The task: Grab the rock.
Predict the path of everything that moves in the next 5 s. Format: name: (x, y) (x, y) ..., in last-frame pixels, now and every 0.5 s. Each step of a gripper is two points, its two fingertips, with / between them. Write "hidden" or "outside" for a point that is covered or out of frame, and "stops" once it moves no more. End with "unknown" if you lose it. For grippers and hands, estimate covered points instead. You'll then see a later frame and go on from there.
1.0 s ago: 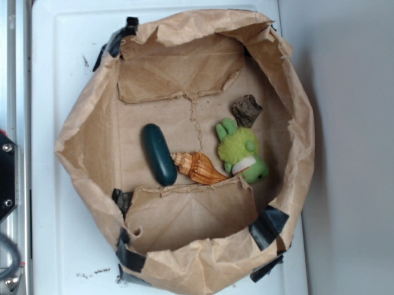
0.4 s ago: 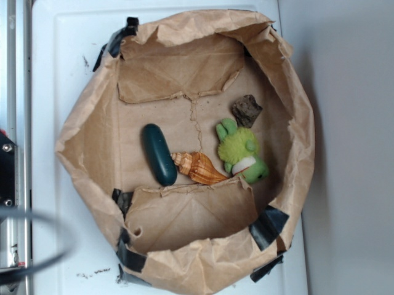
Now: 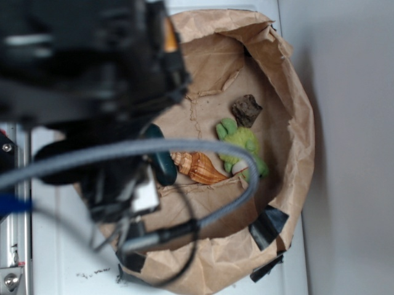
green plush frog: (241, 151) (241, 151) (241, 151) (241, 151) (241, 151) (244, 150) (253, 146) (254, 147) (251, 152) stops
black robot gripper: (126, 169)/(148, 92) (162, 154)/(176, 84) (220, 139)/(219, 83) (225, 134)/(218, 83) (222, 139)/(210, 92) (227, 143)/(212, 103) (250, 132)/(237, 95) (254, 126)/(243, 87) (250, 112)/(235, 65) (257, 119)/(241, 75) (262, 125)/(243, 88)

